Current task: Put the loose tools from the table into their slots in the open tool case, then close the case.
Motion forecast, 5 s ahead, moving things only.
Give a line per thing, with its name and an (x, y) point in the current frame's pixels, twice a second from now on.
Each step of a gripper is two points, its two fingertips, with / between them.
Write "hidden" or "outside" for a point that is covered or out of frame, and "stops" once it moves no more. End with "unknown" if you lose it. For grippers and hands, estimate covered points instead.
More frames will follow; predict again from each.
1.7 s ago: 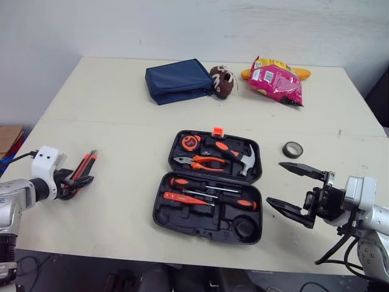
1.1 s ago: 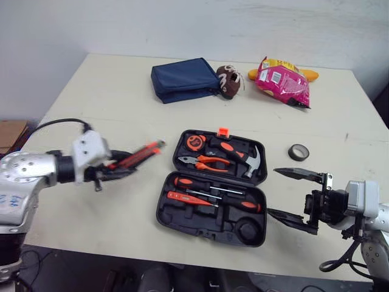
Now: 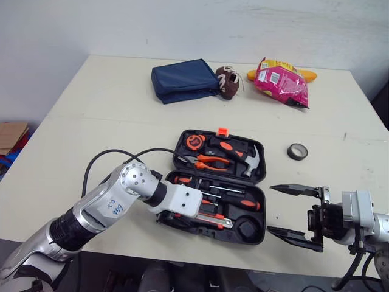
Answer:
black tape roll: (298, 152) (298, 152) (298, 152) (298, 153) (298, 153) (295, 152) (295, 152) (296, 150) (294, 148) (291, 147) (276, 166)
left gripper: (192, 218)/(190, 226) (197, 218)/(195, 224) (201, 217)/(200, 223) (206, 216)/(204, 220) (206, 198)/(204, 202) (111, 154)/(126, 170) (84, 143)/(104, 162) (144, 135)/(157, 163) (176, 142)/(184, 175) (188, 149)/(195, 184) (190, 157)/(193, 195)
right gripper: (270, 187)/(267, 228) (273, 188)/(269, 227) (276, 189)/(271, 226) (280, 193)/(273, 229) (309, 195)/(296, 229) (361, 216)/(356, 225) (362, 203)/(359, 205) (314, 150)/(301, 169) (299, 142)/(285, 161) (291, 146)/(283, 159) (275, 168)/(271, 176)

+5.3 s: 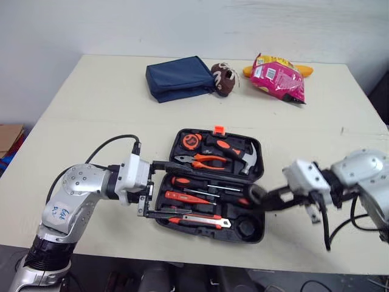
orange and black utility knife: (199, 221) (199, 219) (198, 218) (196, 214) (194, 211) (195, 212) stops
black tape roll: (257, 194) (250, 223) (246, 223) (243, 220) (240, 217) (241, 218) (240, 218) (239, 218) (241, 219) (245, 221) (245, 220)
black plastic tool case: (212, 185) (212, 185) (211, 184) (209, 181) (206, 179) (208, 179) (208, 180) (207, 181) (209, 181) stops
left gripper: (193, 170)/(193, 212) (195, 183)/(195, 225) (196, 186)/(197, 228) (195, 183)/(196, 225) (194, 180)/(196, 221) (190, 178)/(193, 218) (185, 177)/(187, 215) (173, 165)/(177, 200) (170, 160)/(175, 193) (168, 160)/(173, 190) (167, 158)/(170, 172)
right gripper: (259, 197)/(254, 207) (251, 228)/(249, 239) (247, 227)/(248, 238) (243, 223)/(242, 234) (239, 220)/(236, 230) (237, 216)/(239, 231) (235, 219)/(235, 227) (233, 219)/(233, 225) (241, 212)/(241, 218) (261, 194)/(261, 199) (267, 185)/(267, 189)

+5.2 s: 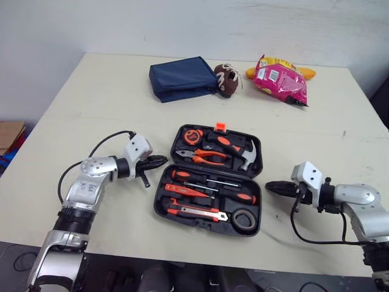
orange and black utility knife: (198, 212) (198, 212) (196, 222) (193, 223) (193, 223) (192, 222) (192, 218) (194, 208) (196, 201) hidden hidden
black tape roll: (244, 220) (244, 218) (244, 224) (241, 228) (241, 227) (241, 227) (241, 222) (241, 211) (241, 203) hidden hidden
black plastic tool case: (210, 180) (209, 179) (207, 186) (205, 187) (205, 187) (204, 186) (204, 183) (206, 170) (209, 165) (208, 182) (213, 188)
left gripper: (167, 158)/(168, 161) (173, 164)/(173, 169) (169, 173)/(169, 177) (139, 162)/(148, 173) (154, 159)/(159, 167) (168, 156)/(170, 161) (170, 153)/(171, 157) (167, 145)/(169, 149) (161, 141)/(165, 146) (132, 145)/(146, 160) (149, 132)/(155, 140)
right gripper: (266, 184)/(266, 187) (250, 177)/(250, 182) (246, 181)/(247, 186) (272, 173)/(266, 186) (261, 169)/(257, 179) (250, 166)/(249, 172) (246, 163)/(246, 168) (248, 155)/(247, 160) (257, 151)/(254, 156) (271, 166)/(264, 181) (262, 220)/(260, 226)

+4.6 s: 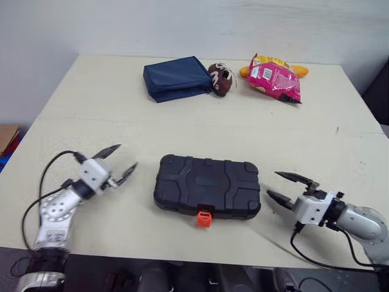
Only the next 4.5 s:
black plastic tool case: (207, 187) (215, 188) (207, 181) (205, 176) (202, 172) (204, 172) (202, 173) (198, 173) (194, 172) (194, 171)
left gripper: (121, 144)/(137, 162) (156, 128)/(160, 134) (176, 148)/(177, 151) (171, 141)/(173, 144) (185, 139)/(187, 142) (221, 164)/(222, 168) (218, 164)/(219, 167) (217, 164)/(218, 167) (216, 164)/(217, 167) (153, 150)/(163, 166)
right gripper: (274, 172)/(266, 190) (259, 232)/(258, 235) (245, 209)/(244, 213) (247, 188)/(246, 191) (249, 166)/(247, 169) (229, 181)/(227, 185) (238, 200)/(237, 203) (234, 187)/(233, 191) (230, 175)/(229, 178) (272, 153)/(264, 172)

